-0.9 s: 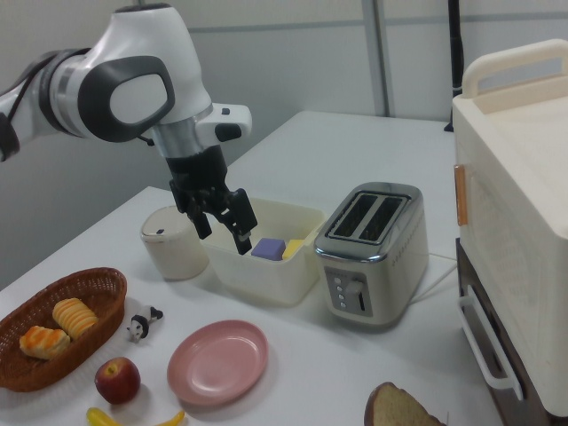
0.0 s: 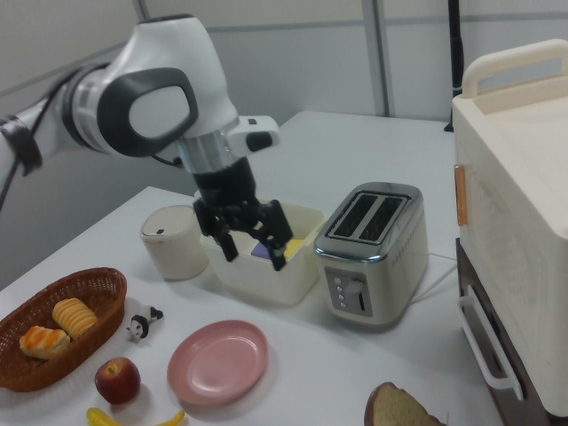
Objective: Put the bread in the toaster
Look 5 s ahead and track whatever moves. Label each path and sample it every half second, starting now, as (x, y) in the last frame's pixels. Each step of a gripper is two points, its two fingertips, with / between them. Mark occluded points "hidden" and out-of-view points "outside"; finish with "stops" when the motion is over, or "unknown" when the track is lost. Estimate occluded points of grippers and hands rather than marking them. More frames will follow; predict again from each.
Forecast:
slice of bread: (405, 424) (405, 424) (405, 424) (405, 424) (405, 424) (411, 401) (421, 365) (414, 308) (386, 224) (361, 189) (340, 172)
gripper: (280, 266)/(237, 259) (337, 304)/(287, 305) (376, 359)/(324, 361) (383, 402)/(345, 404) (392, 419)/(355, 421) (381, 422)/(374, 423) (394, 384)/(390, 384) (384, 306)/(380, 306) (355, 226)/(352, 226) (323, 164)/(320, 165) (309, 178)/(307, 178)

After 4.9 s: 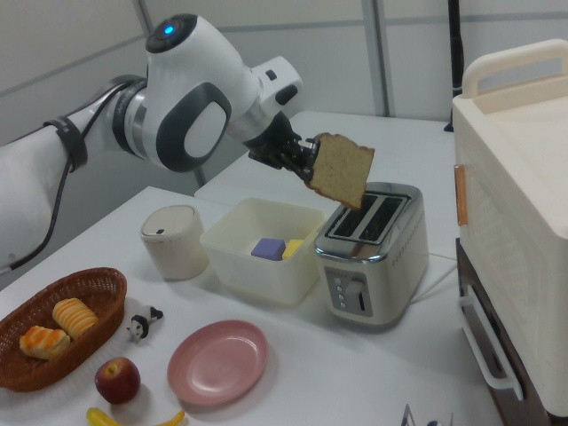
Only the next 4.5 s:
slice of bread: (340, 170) (338, 180) (337, 191) (336, 202) (334, 205) (334, 206) (337, 205) (340, 204) (347, 208) (354, 211)
gripper: (311, 175)/(308, 175) (307, 191)/(304, 191) (309, 197)/(306, 197) (309, 209)/(304, 208) (318, 209)/(295, 207) (319, 210)/(295, 207) (314, 210)/(290, 208) (332, 199)/(309, 197) (349, 195)/(327, 193) (341, 200)/(315, 195)

